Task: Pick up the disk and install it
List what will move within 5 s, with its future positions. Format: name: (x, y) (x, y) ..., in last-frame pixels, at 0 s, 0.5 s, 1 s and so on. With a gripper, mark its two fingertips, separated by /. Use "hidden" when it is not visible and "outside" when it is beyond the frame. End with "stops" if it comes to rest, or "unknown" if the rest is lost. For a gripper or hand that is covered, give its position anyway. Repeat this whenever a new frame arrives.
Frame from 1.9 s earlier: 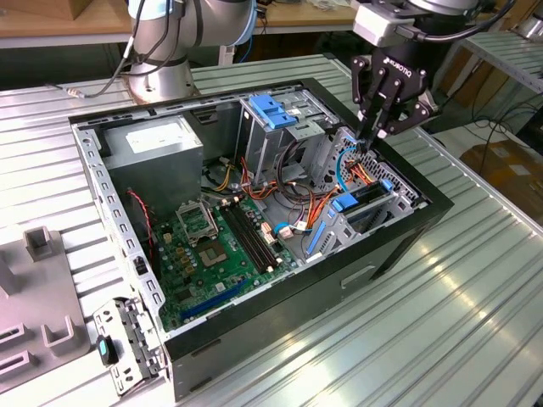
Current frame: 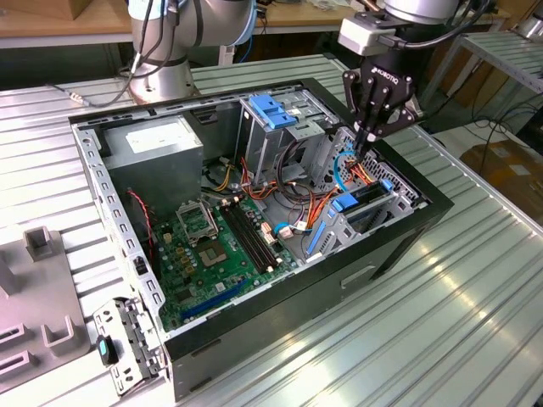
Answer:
blue SATA cable: (342, 166) (342, 167) (342, 168) (343, 168) (343, 167) (343, 168) (344, 169) (345, 172) (346, 173) stops
gripper: (360, 146)/(367, 151) (364, 151)/(364, 151) (364, 153)/(364, 153) (362, 154)/(366, 156) (362, 156)/(366, 158) (363, 156)/(366, 159) (368, 163)/(371, 165) (368, 168)/(371, 171) (368, 171)/(371, 173) (370, 177)/(373, 179) (370, 179)/(373, 181)

